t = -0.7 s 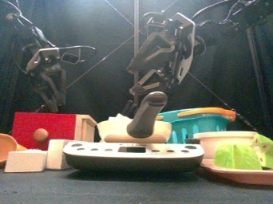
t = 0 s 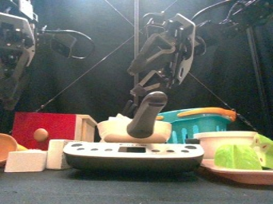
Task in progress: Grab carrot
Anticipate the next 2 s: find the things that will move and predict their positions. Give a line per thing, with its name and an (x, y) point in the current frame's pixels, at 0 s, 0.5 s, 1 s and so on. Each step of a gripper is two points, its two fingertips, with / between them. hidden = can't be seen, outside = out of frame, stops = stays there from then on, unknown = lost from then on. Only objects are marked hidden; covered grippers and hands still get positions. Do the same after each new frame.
left gripper: (7, 110)/(13, 106) (0, 130)/(4, 124) (3, 143)/(8, 138) (4, 149)/(11, 144) (5, 149)/(12, 146)

